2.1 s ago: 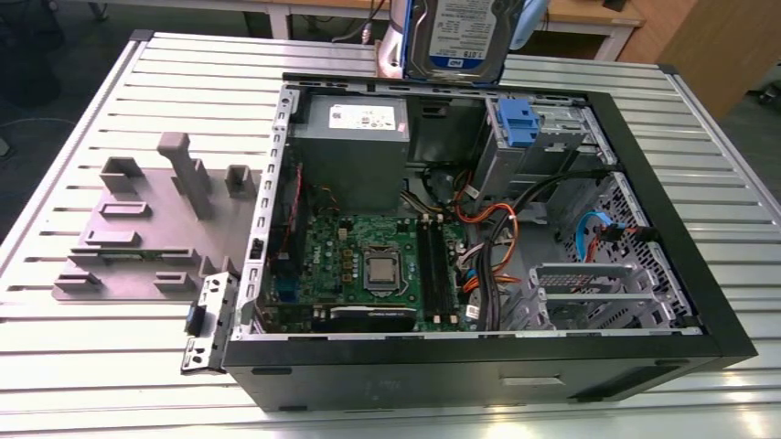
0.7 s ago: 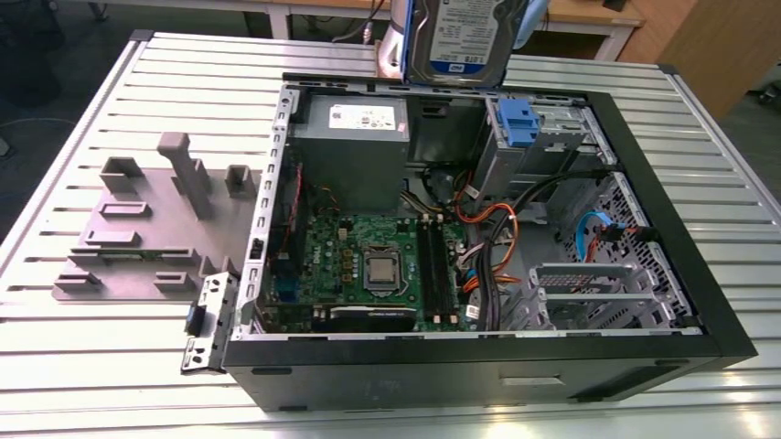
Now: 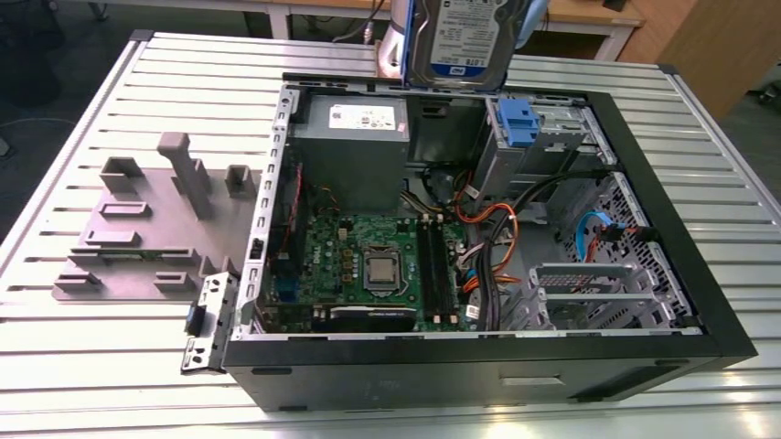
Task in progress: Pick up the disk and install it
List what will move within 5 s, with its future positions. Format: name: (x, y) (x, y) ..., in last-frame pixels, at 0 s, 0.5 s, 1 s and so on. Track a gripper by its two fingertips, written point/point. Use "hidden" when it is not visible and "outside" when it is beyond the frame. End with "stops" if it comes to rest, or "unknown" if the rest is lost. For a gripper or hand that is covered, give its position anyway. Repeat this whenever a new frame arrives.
hard disk in blue caddy: (465, 30) (466, 33) (467, 35) (469, 37) (470, 40) (470, 41) stops

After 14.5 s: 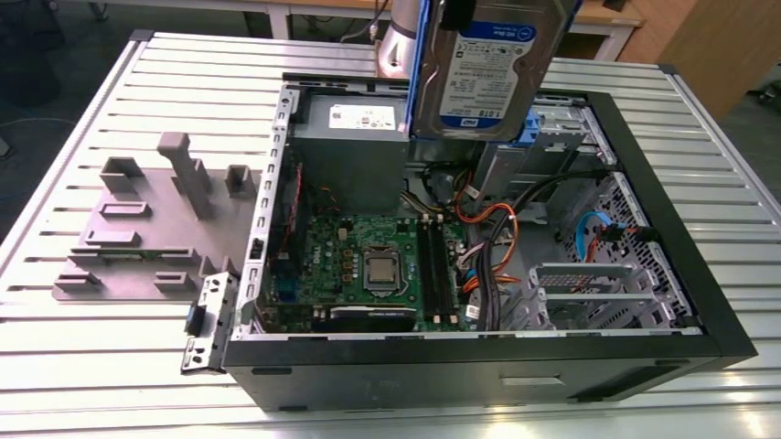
hard disk in blue caddy: (486, 67) (486, 68) (487, 70) (487, 71) (487, 72) (488, 74) (489, 78) (491, 83) (492, 89) (494, 94) (495, 98)
gripper: (446, 7)/(450, 25) (447, 9)/(451, 27) (447, 11)/(451, 29) (447, 11)/(451, 29) (447, 12)/(451, 30) (448, 14)/(452, 32) (449, 18)/(453, 36) (450, 23)/(454, 42) (452, 30)/(456, 50) (453, 35)/(458, 56) (454, 38)/(459, 59)

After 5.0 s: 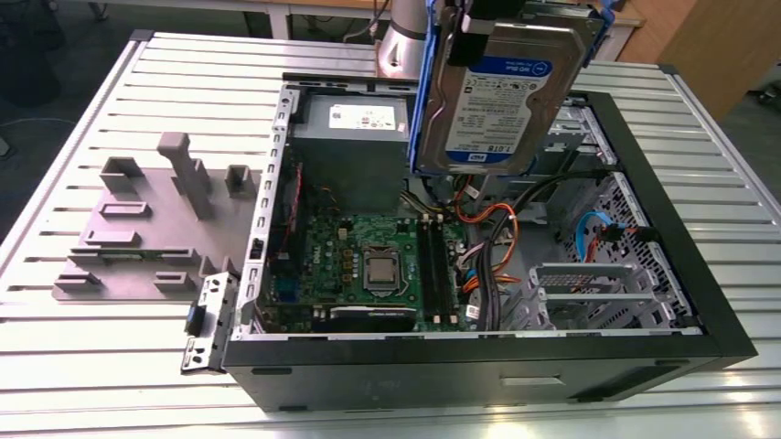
hard disk in blue caddy: (495, 98) (496, 99) (497, 101) (497, 103) (498, 105) (500, 115) (502, 126) (504, 127) (506, 129) stops
gripper: (454, 38)/(459, 59) (454, 39)/(459, 60) (454, 39)/(459, 60) (454, 40)/(459, 61) (455, 46)/(460, 69) (457, 57)/(462, 81) (458, 68)/(463, 93) (466, 74)/(471, 99) stops

